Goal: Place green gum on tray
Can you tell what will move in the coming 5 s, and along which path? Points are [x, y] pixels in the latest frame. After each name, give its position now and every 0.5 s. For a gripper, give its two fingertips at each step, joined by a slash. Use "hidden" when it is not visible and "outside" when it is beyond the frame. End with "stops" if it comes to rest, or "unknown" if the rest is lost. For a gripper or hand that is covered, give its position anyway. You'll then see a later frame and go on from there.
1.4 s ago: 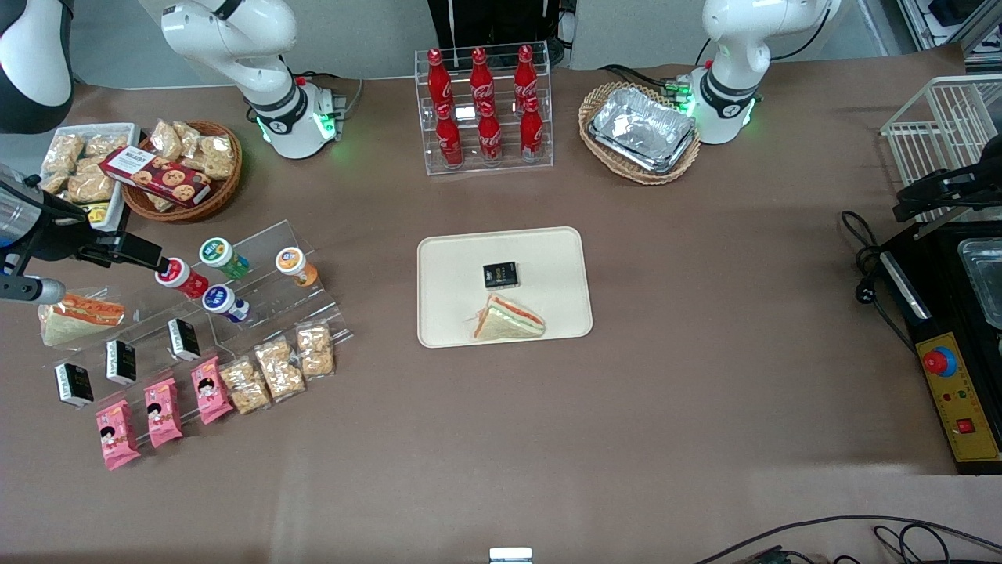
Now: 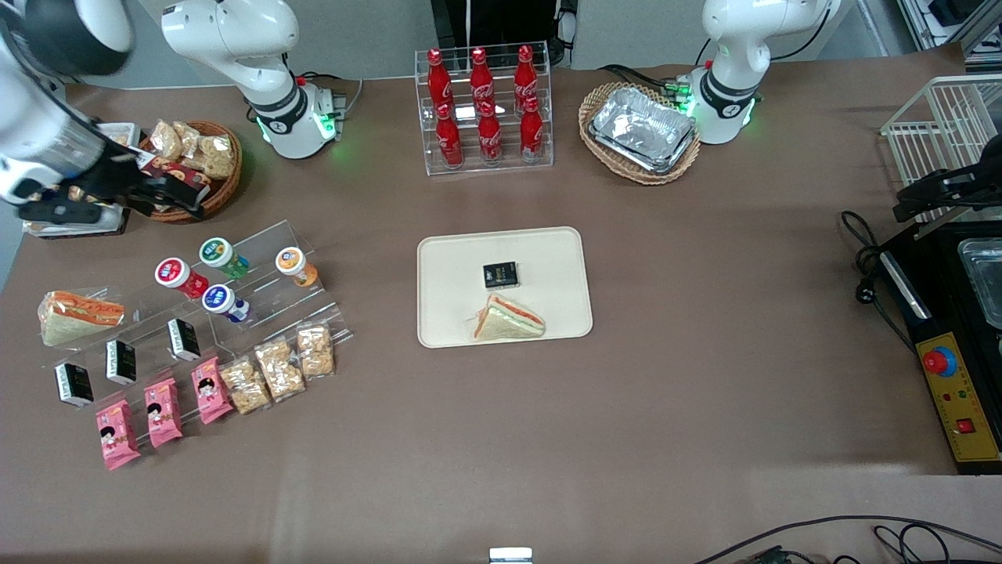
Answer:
green gum bottle: [224, 257] [224, 257] [224, 257] [221, 256] [216, 255] [179, 236] [191, 231] [332, 239] [402, 260] hidden hidden
gripper: [154, 212]/[200, 214] [190, 240]/[232, 243] [195, 255]/[236, 259] [206, 262]/[234, 264] [200, 261]/[226, 261] [153, 239]/[182, 239] [161, 232]/[191, 232] [314, 240]/[344, 237] [393, 257]/[420, 255] [427, 267]/[451, 265] [425, 273]/[452, 270]

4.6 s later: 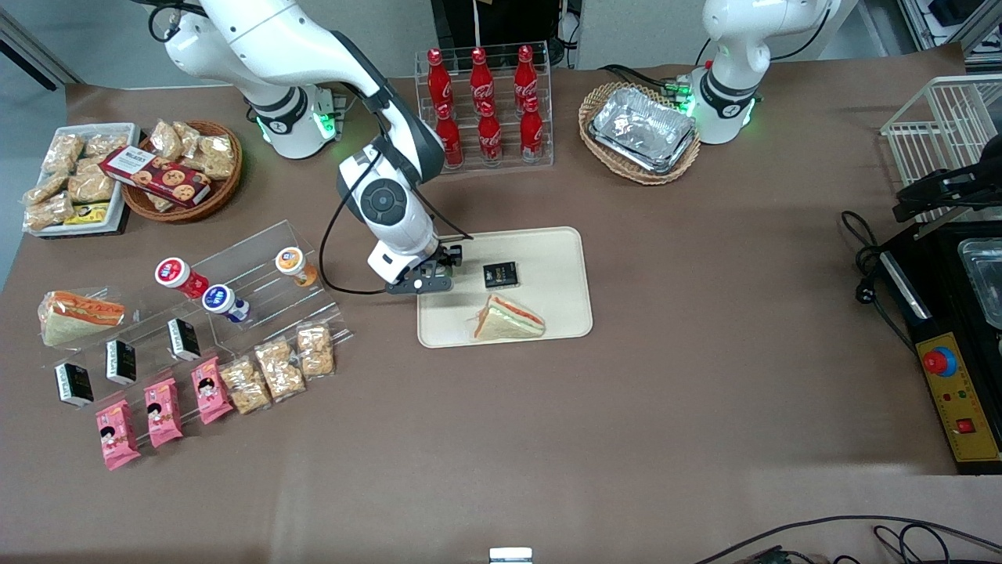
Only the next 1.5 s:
gripper: [428, 270]/[452, 268] [422, 273]/[454, 270] [370, 285]/[412, 283] [246, 274]/[292, 273]

